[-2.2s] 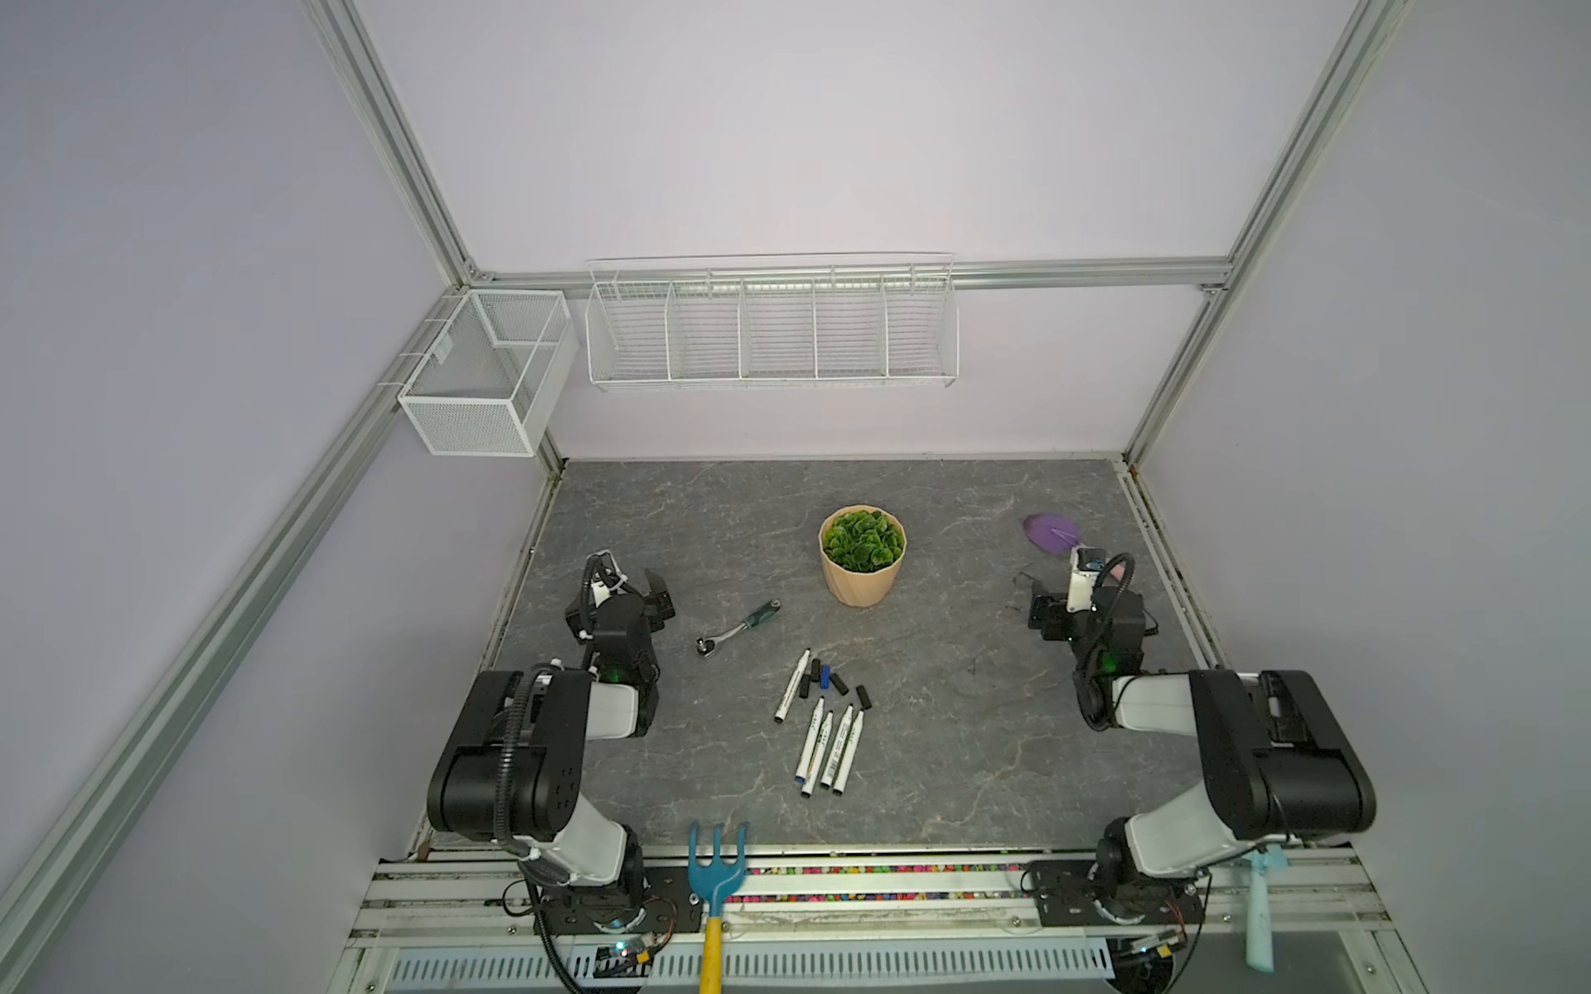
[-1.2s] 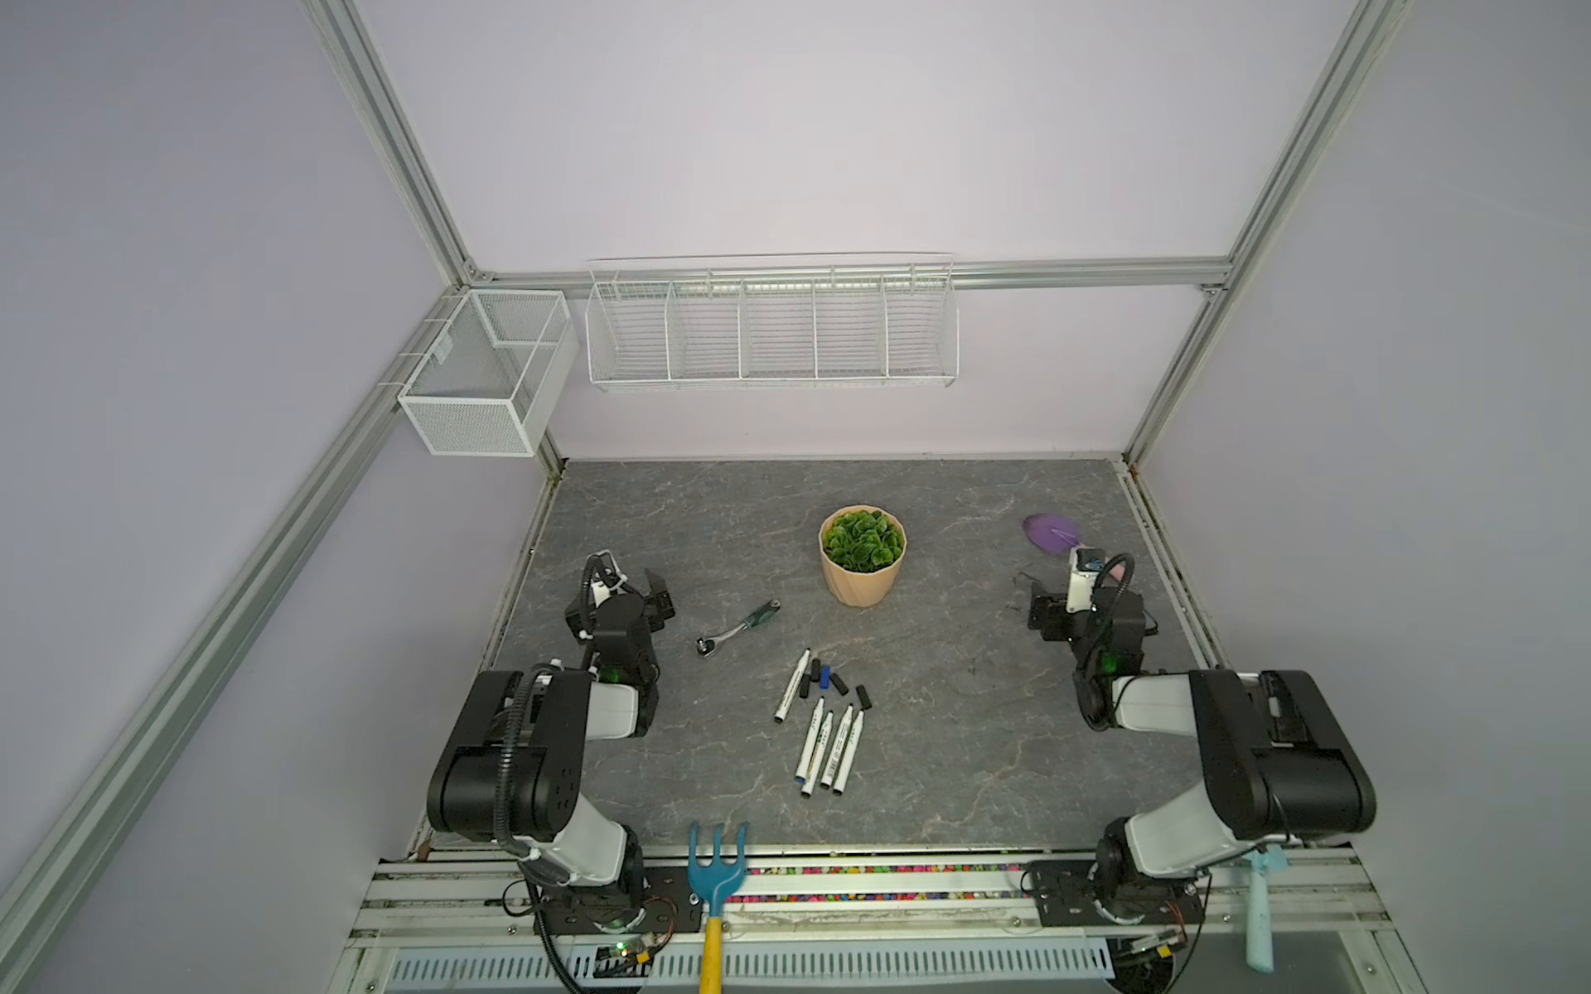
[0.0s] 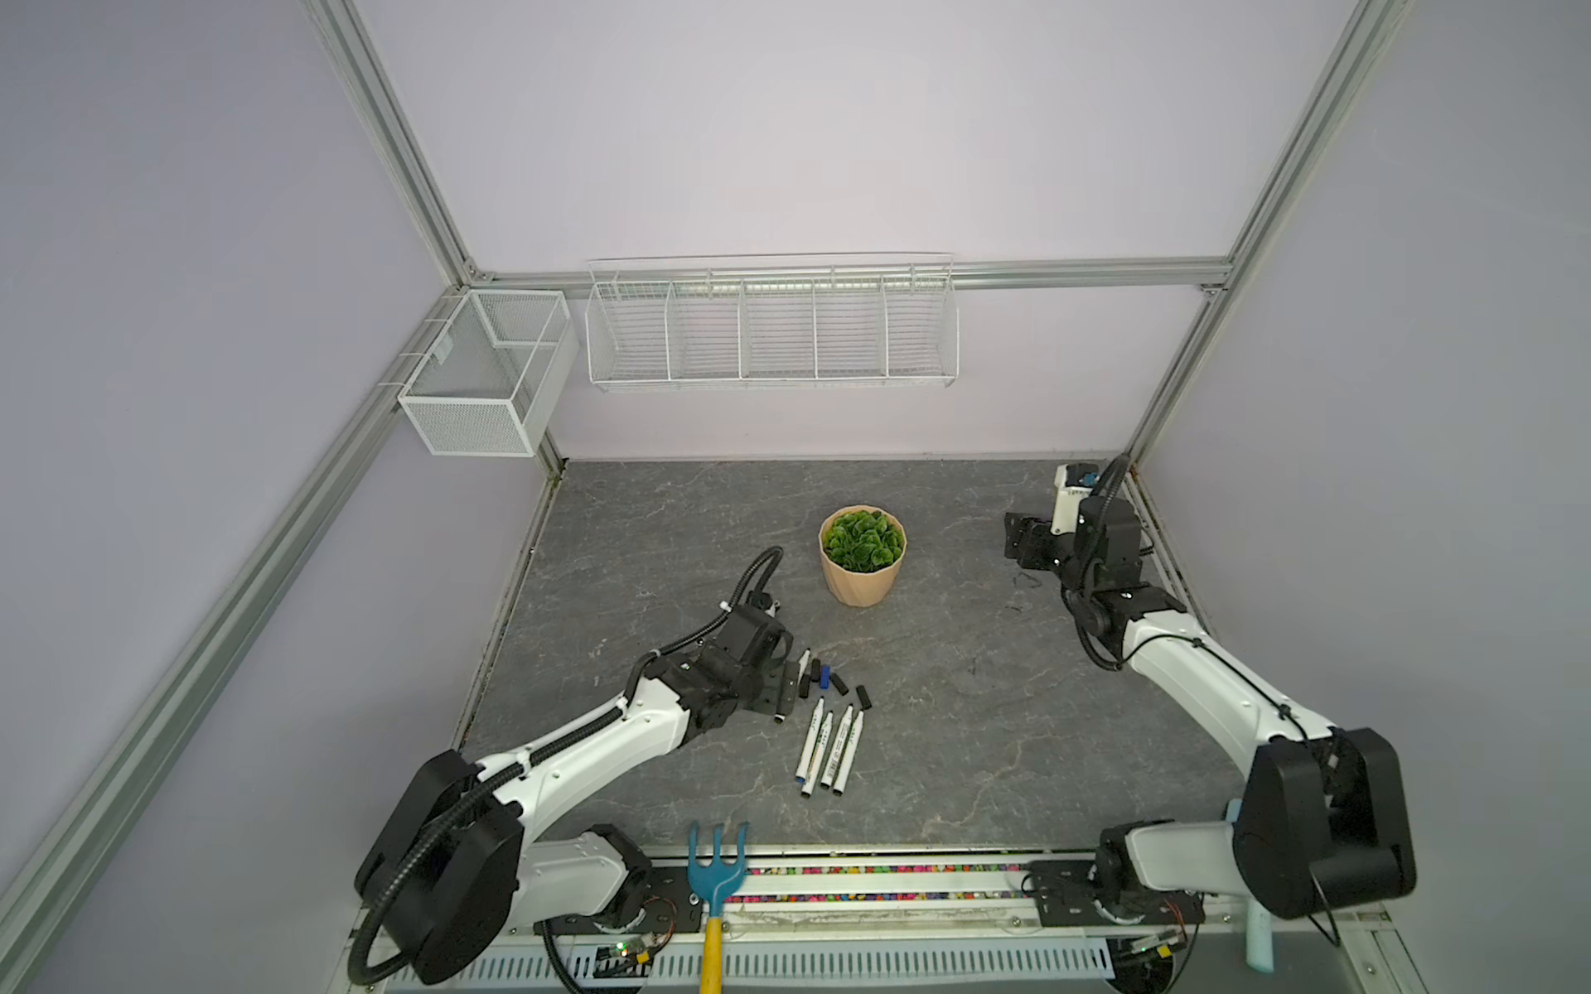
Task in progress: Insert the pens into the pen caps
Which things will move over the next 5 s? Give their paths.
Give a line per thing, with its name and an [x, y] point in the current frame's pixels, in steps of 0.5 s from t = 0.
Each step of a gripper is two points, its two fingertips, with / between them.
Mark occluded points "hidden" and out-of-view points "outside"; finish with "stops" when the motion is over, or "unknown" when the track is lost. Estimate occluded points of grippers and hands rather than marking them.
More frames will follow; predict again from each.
white marker pen: [793, 686] [793, 686] hidden hidden [814, 598] [819, 594] [824, 590] [827, 588] [830, 584] [833, 581] [813, 577]
robot's left gripper: [733, 669]/[790, 681] [758, 692]/[799, 705] [764, 703]/[787, 710] [778, 689]/[784, 691] [809, 625]/[814, 628] [817, 615]/[822, 617] [823, 615]/[828, 617] [811, 605]/[840, 618] [817, 592]/[845, 603] [828, 584]/[849, 593] [826, 582]/[833, 584]
robot's right gripper: [1007, 515]/[1053, 520] [1008, 521]/[1054, 527] [1009, 533]/[1055, 539] [996, 535]/[1041, 539] [845, 562]/[873, 545] [817, 578]/[829, 570] [816, 570]/[820, 567] [818, 568]/[821, 565] [821, 563]/[824, 561] [824, 564]/[828, 561] [829, 569]/[840, 562]

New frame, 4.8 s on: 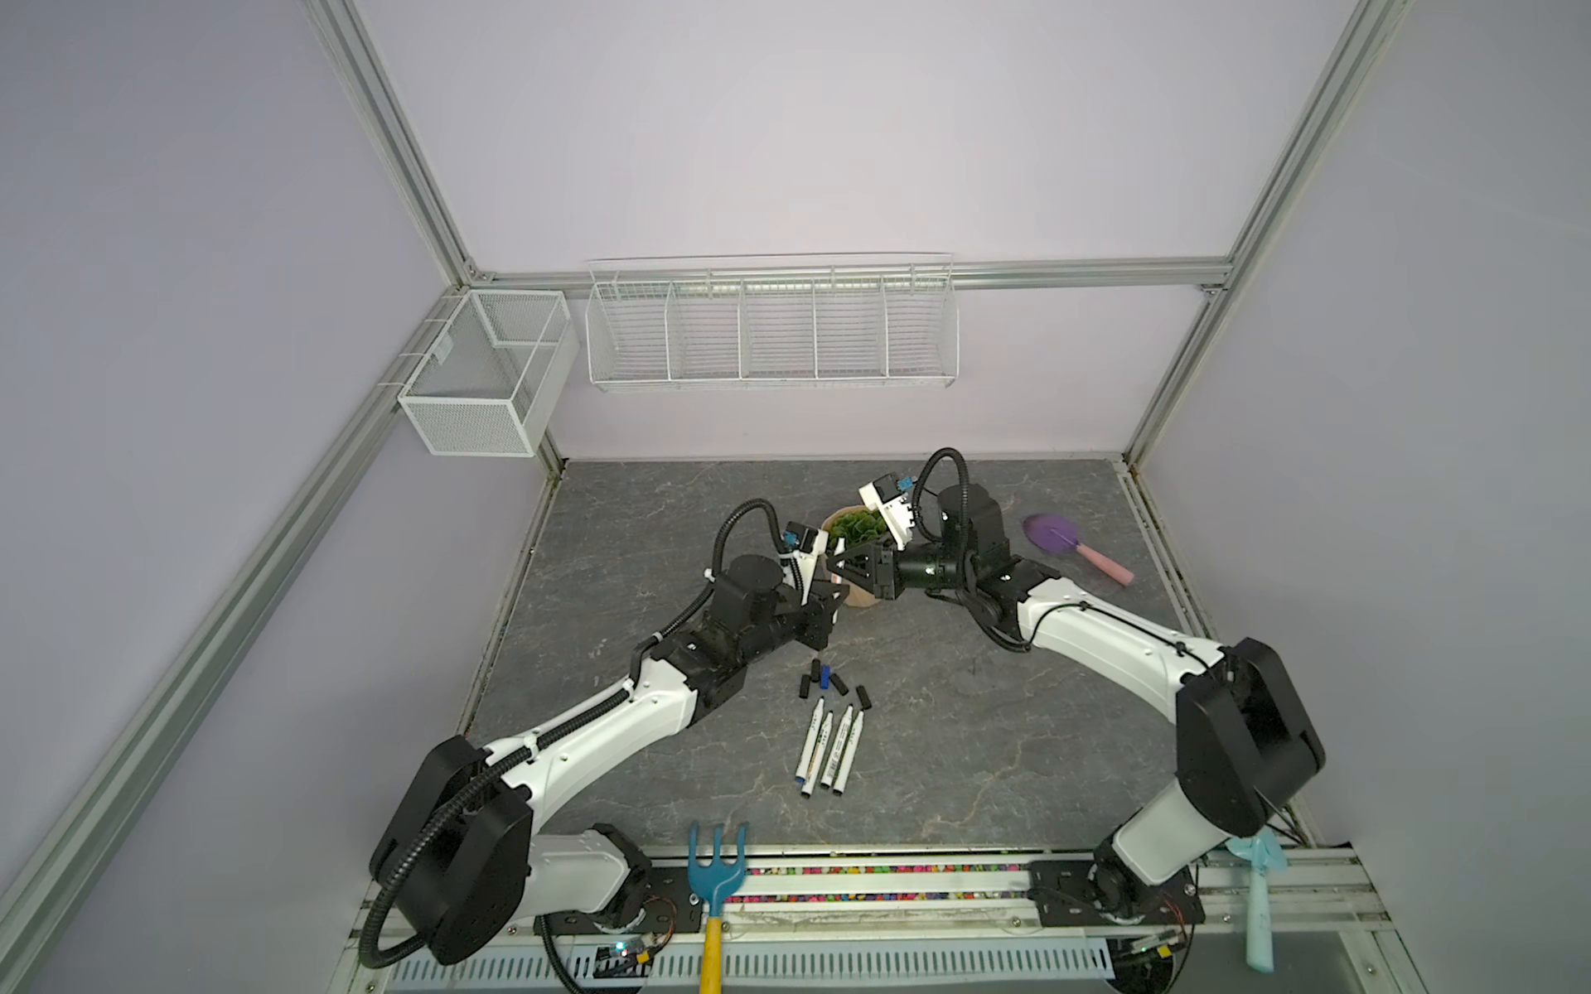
white marker pen: [835, 579] [781, 574] [766, 589] [766, 590] [768, 592] [794, 606] [837, 618] [843, 619] [843, 619] [843, 617] [851, 606]
black pen cap: [863, 696] [863, 696] [863, 696] [863, 696] [863, 696] hidden [863, 559] stops
robot's left gripper: [838, 587]/[845, 589] [783, 587]/[791, 587] [767, 598]/[775, 598] [768, 599]/[775, 600] [767, 601]/[775, 601] [797, 615]/[804, 617] [845, 631]/[851, 634] [846, 629]/[853, 633] [846, 629]/[852, 633] [847, 627]/[853, 631] [853, 610]/[860, 614]
robot's right gripper: [828, 562]/[831, 560] [842, 629]/[859, 615] [859, 690]/[878, 674] [858, 700]/[874, 685] [864, 694]/[871, 687] [879, 601]/[885, 598] [861, 547]/[866, 546] stops

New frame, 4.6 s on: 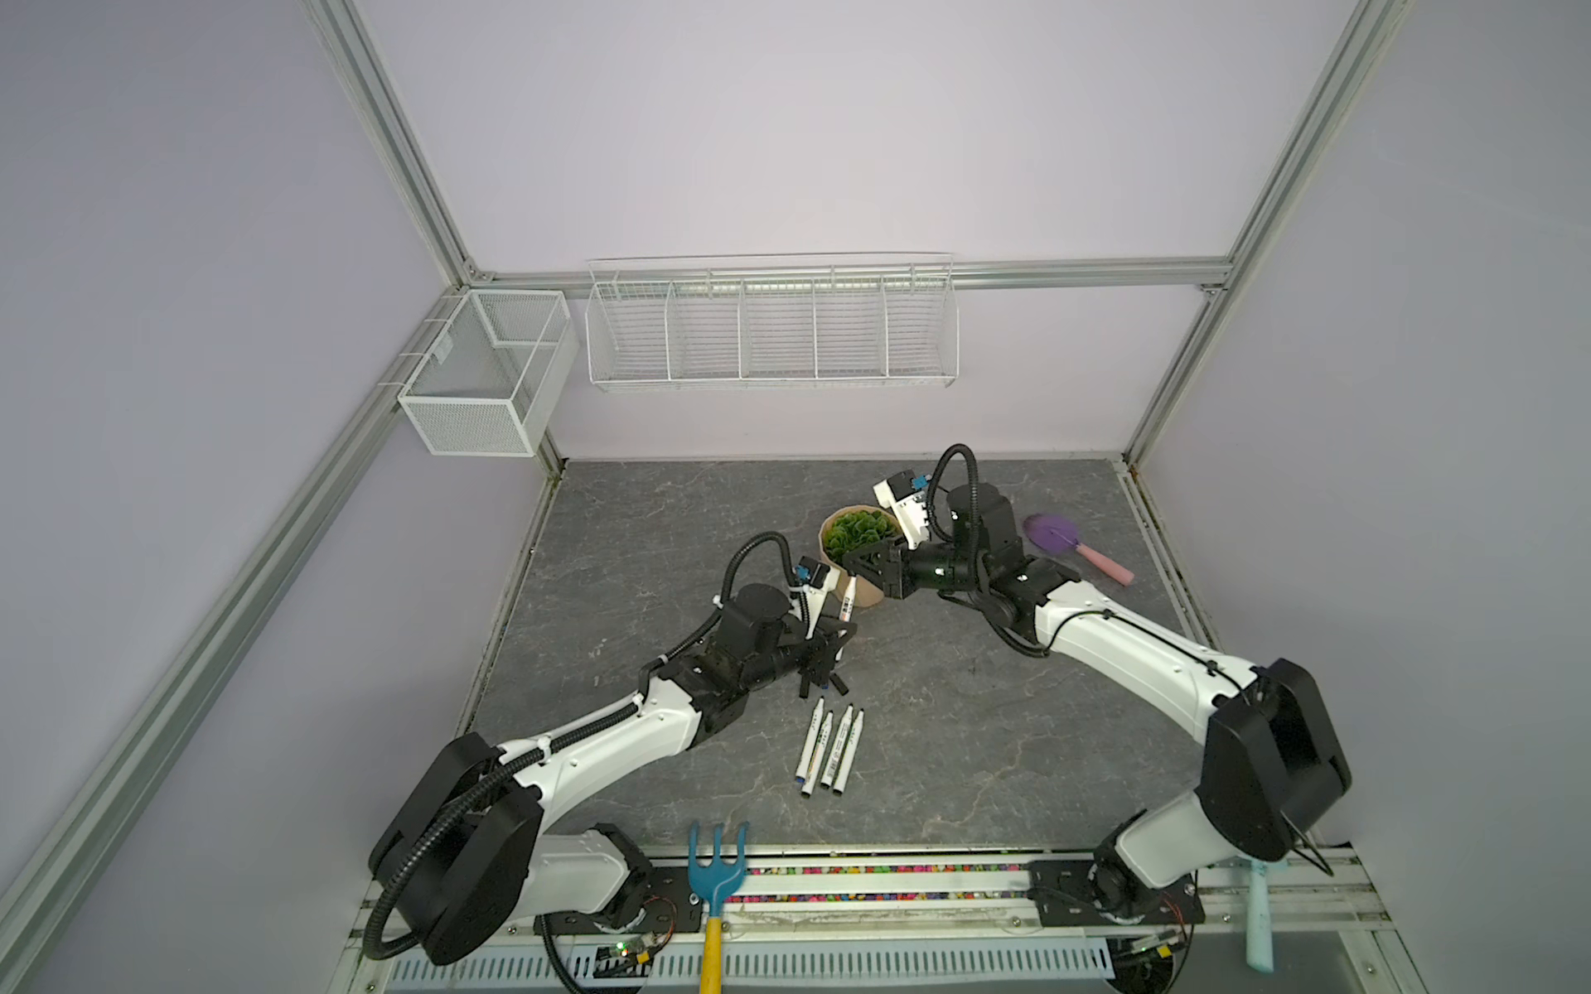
white marker pen: [843, 616] [853, 604] [858, 598] [862, 594] [858, 594] [856, 589] [859, 590] stops
black pen cap: [853, 567] [863, 562] [871, 557] [877, 555] [874, 559] [871, 558] [874, 554] [877, 553] [876, 550] stops
robot's left gripper: [846, 624]/[852, 628] [857, 605]/[864, 608] [869, 593]/[875, 597] [865, 591]/[872, 595] [867, 593]/[874, 598] [866, 573]/[872, 578] [869, 577]/[876, 582] [874, 584]/[881, 588] [874, 587]/[880, 592] [864, 574]/[871, 578] [871, 568]/[877, 573]
robot's right gripper: [844, 559]/[848, 558] [857, 552]/[860, 550] [869, 549]/[872, 546] [872, 554]/[876, 551] [874, 558]/[877, 555] [870, 577]/[878, 569] [885, 551]/[897, 541] [864, 540]/[876, 531] stops

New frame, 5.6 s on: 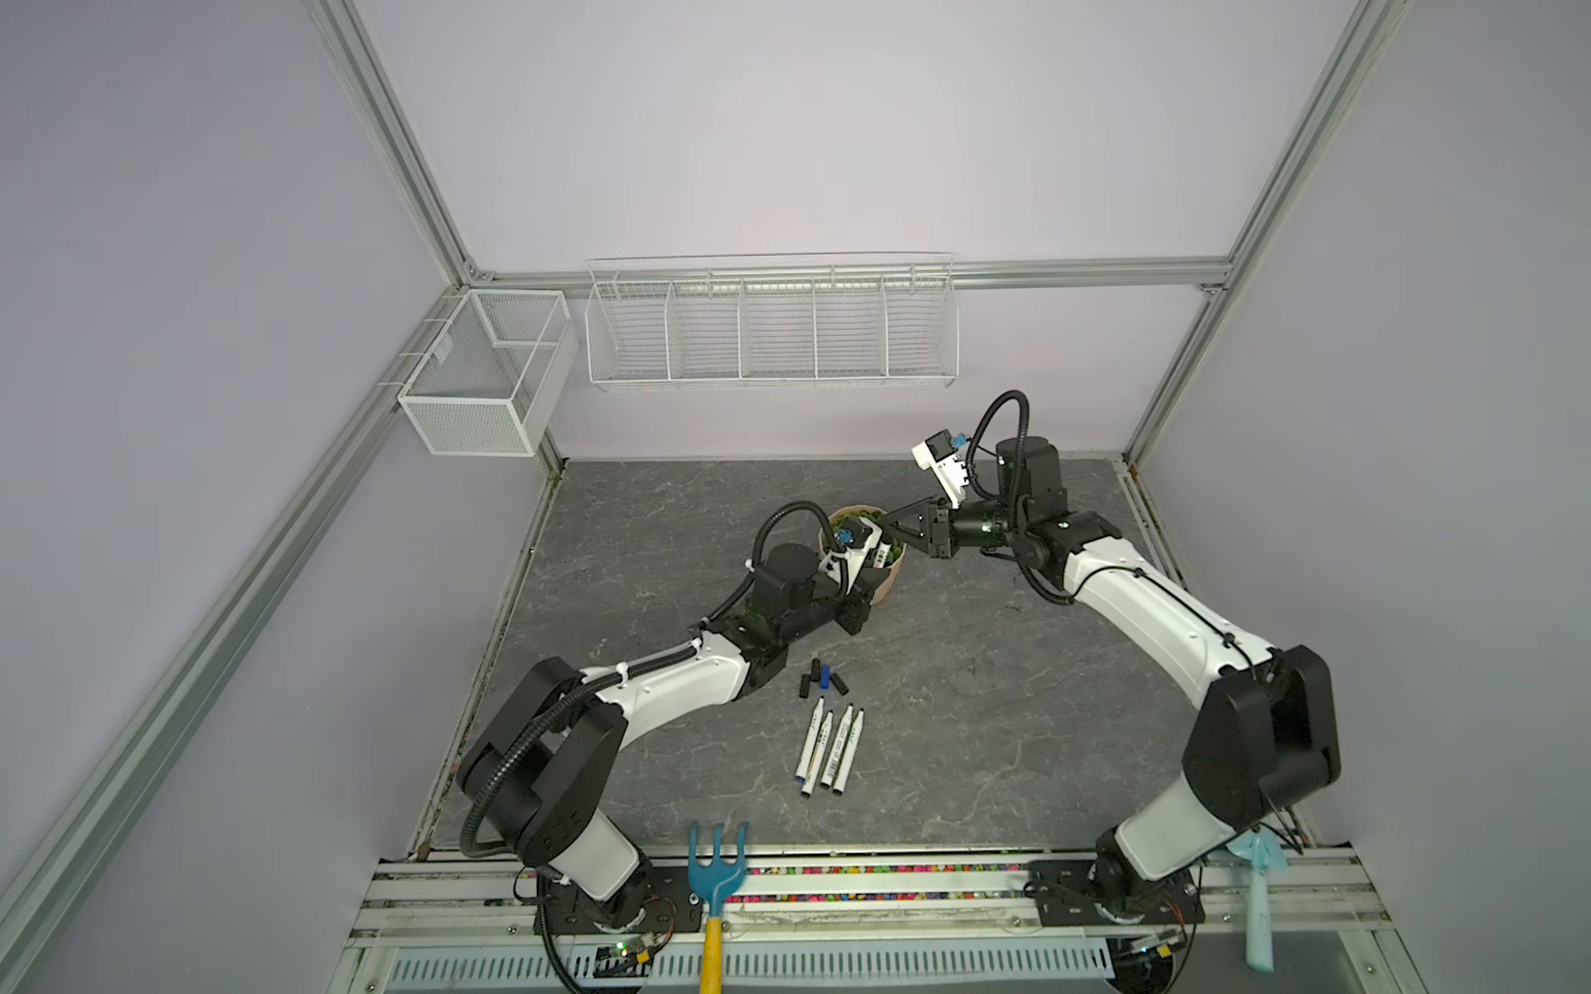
white marker pen: [873, 574] [875, 574] [868, 589] [873, 596] [881, 589] [890, 581] [887, 579] [822, 574] [802, 557] [811, 573] [813, 591]
black pen cap: [890, 534] [892, 534] [890, 559] [895, 564] [902, 553] [905, 544] [890, 545] [818, 542] [800, 527] [808, 539] hidden
robot's left gripper: [881, 562]/[887, 566] [880, 562]/[886, 567] [870, 589]/[875, 595] [869, 616]/[875, 622] [873, 610]/[879, 615] [901, 580]/[906, 585] [914, 562]/[920, 566] [816, 577]/[822, 578] [793, 574]/[800, 574] [812, 580]/[819, 580] [808, 597]/[828, 598]
robot's right gripper: [877, 532]/[880, 530] [877, 536]/[881, 534] [876, 564]/[878, 563] [871, 587]/[874, 586] [876, 580]/[879, 579] [894, 546]/[896, 545] [887, 539]/[898, 542] [941, 509]/[962, 513] [943, 517]/[966, 521] [943, 526]/[967, 530] [946, 532]/[971, 536]

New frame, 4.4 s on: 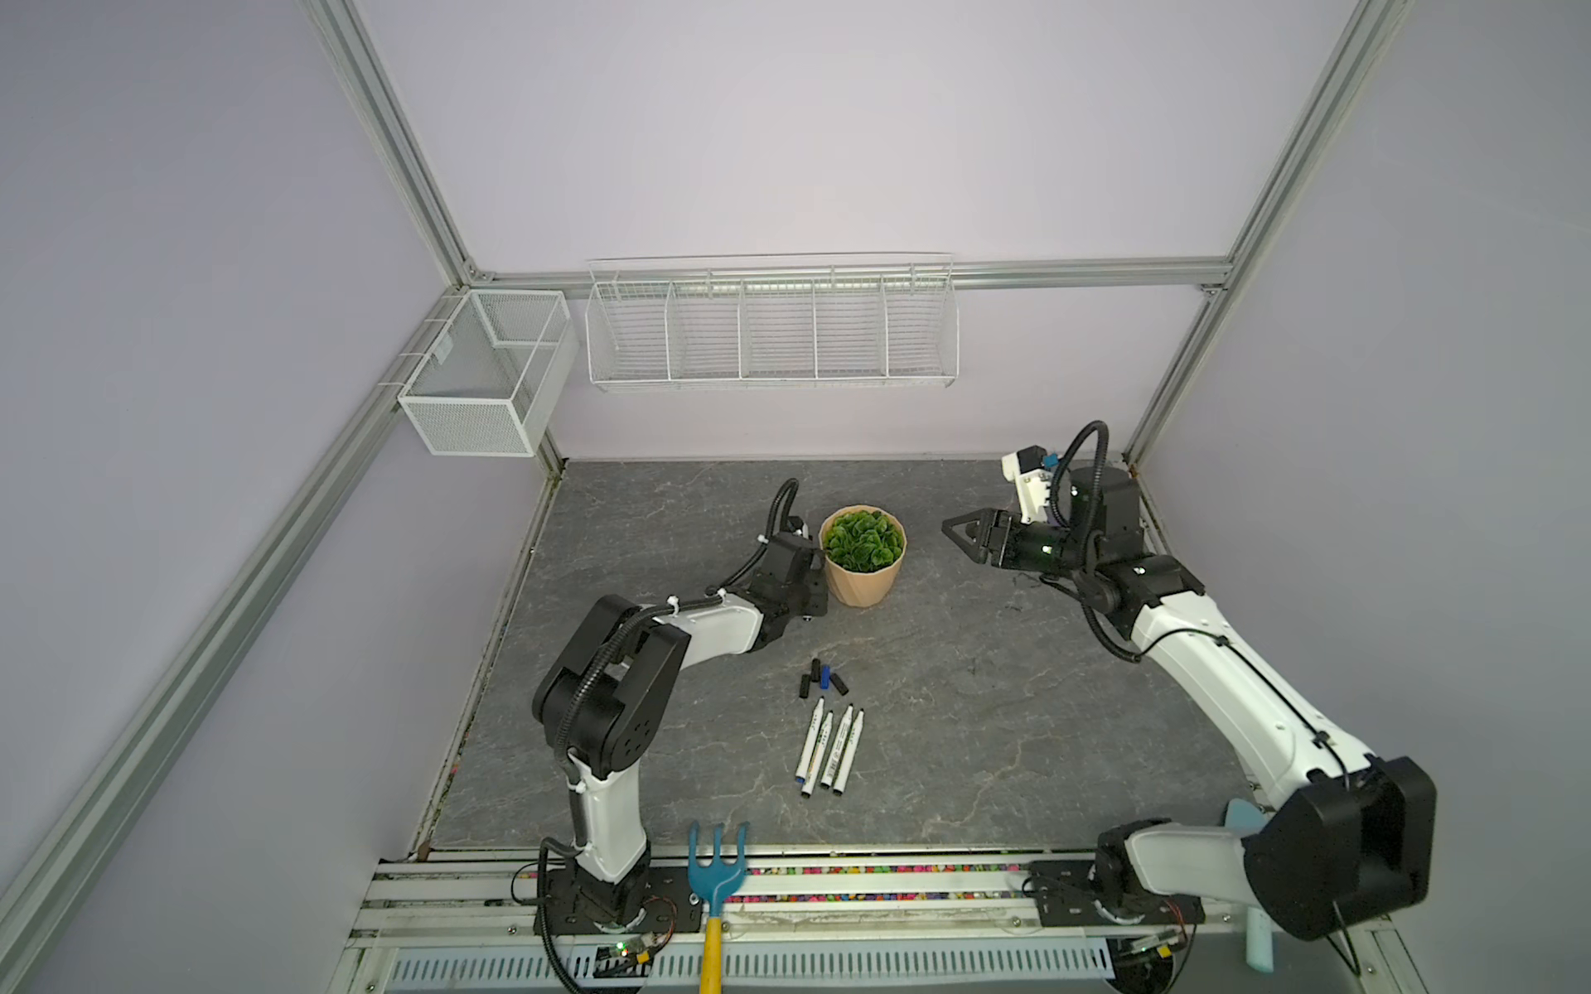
white marker pen: [810, 738] [810, 738] [810, 738] [810, 738] [810, 738] [803, 738] [794, 738] [786, 738] [814, 646] [845, 578] [855, 569]
robot's left gripper: [809, 583]/[815, 583] [808, 596]/[827, 597] [797, 608]/[828, 614] [785, 683]/[819, 698] [814, 698]/[843, 720] [800, 706]/[823, 720] [792, 714]/[811, 725] [795, 714]/[800, 716] [823, 617]/[828, 619] [846, 550]/[850, 551] [857, 544]/[860, 545]
robot's right gripper: [943, 525]/[967, 529] [945, 530]/[970, 534] [949, 533]/[974, 536] [947, 535]/[972, 538] [945, 542]/[970, 544] [945, 547]/[969, 550] [944, 548]/[969, 550] [944, 548]/[969, 550] [909, 560]/[929, 557] [861, 586]/[875, 577] [851, 579]/[861, 574]

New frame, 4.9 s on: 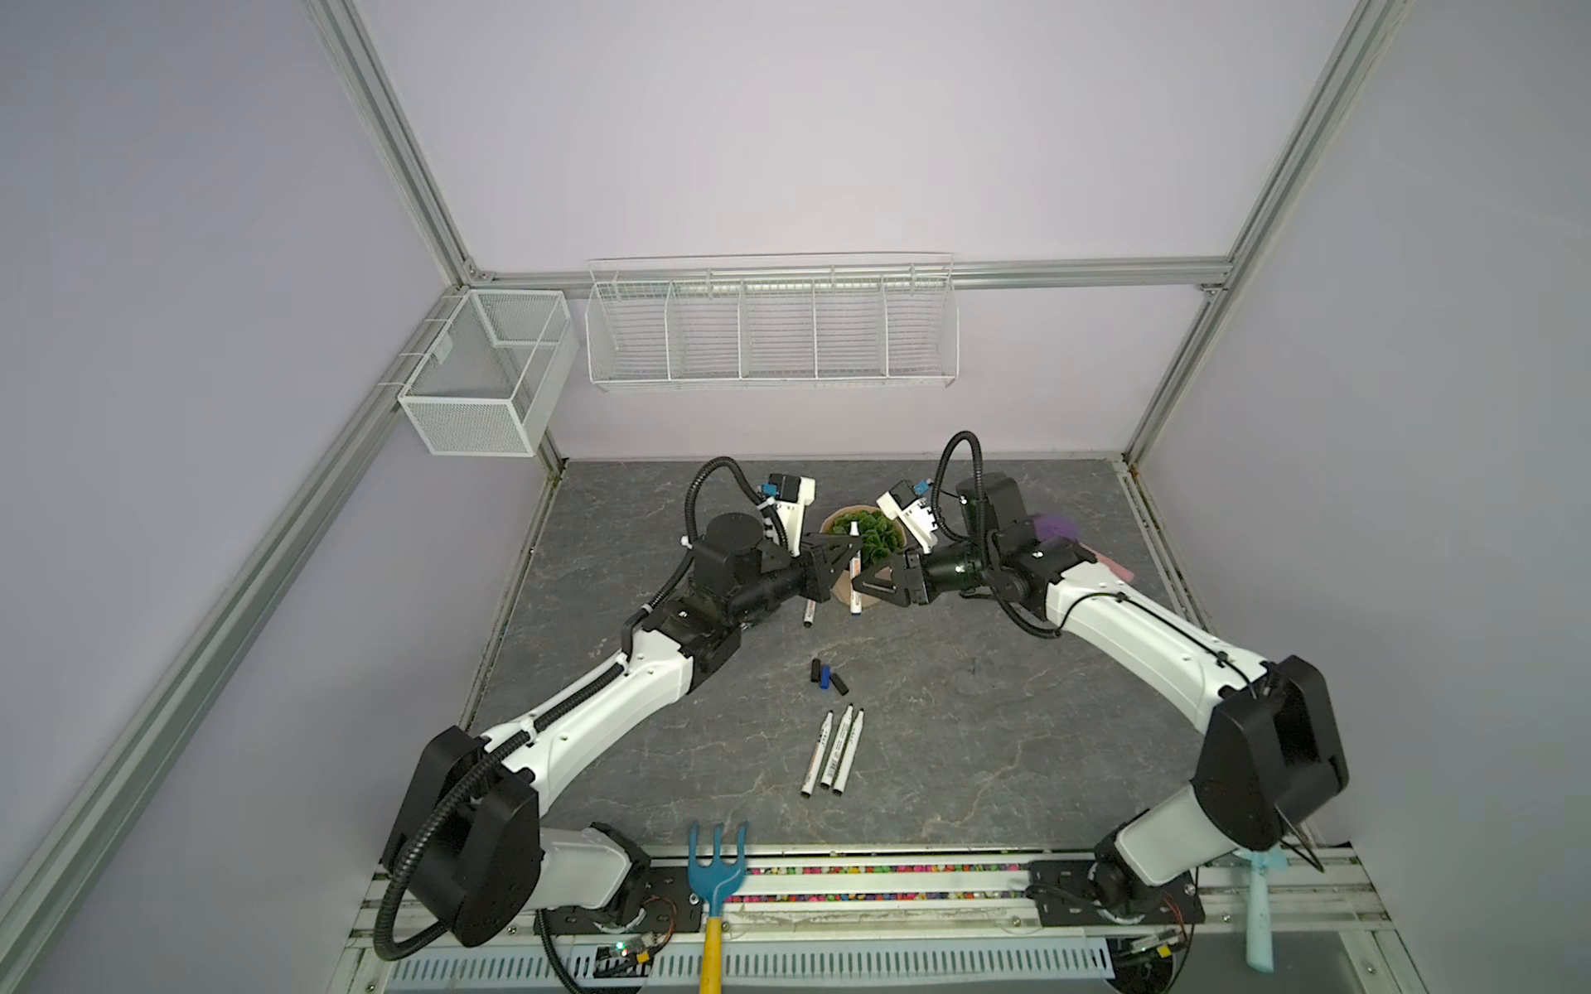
white marker pen: [855, 569] [855, 571] [870, 553] [879, 542] [883, 539] [887, 545] [891, 559] [892, 562] [892, 566] [891, 563] [881, 557]
robot's left gripper: [855, 543]/[859, 544] [857, 547]/[861, 548] [819, 551]/[848, 564] [851, 583]/[878, 598] [877, 570]/[890, 578] [887, 577]/[891, 581] [891, 591]/[896, 595] [888, 590]/[897, 597] [889, 565]/[904, 576] stops
robot's right gripper: [853, 584]/[864, 578] [847, 572]/[850, 571] [868, 550]/[872, 549] [869, 542]/[872, 542] [870, 541]/[873, 541] [871, 541]/[880, 539] stops

